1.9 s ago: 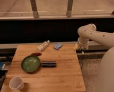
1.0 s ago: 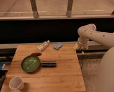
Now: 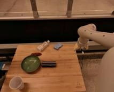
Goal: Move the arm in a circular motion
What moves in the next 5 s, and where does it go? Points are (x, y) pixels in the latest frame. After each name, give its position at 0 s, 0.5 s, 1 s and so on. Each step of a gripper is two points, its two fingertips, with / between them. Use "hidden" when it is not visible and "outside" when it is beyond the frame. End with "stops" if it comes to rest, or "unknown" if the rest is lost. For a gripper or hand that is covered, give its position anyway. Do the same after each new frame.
robot's right gripper: (74, 51)/(85, 48) (75, 49)/(86, 47) (70, 43)/(80, 41) (61, 45)/(71, 41) (57, 54)/(66, 48) (63, 57)/(73, 51) (72, 51)/(82, 46) (73, 43)/(83, 39) (67, 42)/(76, 38) (59, 47)/(68, 41) (59, 48)/(68, 41)

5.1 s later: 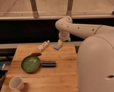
robot's right gripper: (59, 47)/(68, 41) (53, 45)/(61, 39) (46, 51)/(53, 42) (53, 53)/(61, 46) (63, 48)/(72, 43) (60, 44)/(68, 39) (50, 48)/(57, 41) (47, 55)/(53, 47) (53, 57)/(60, 49) (60, 48)/(67, 41) (57, 43)/(63, 37)

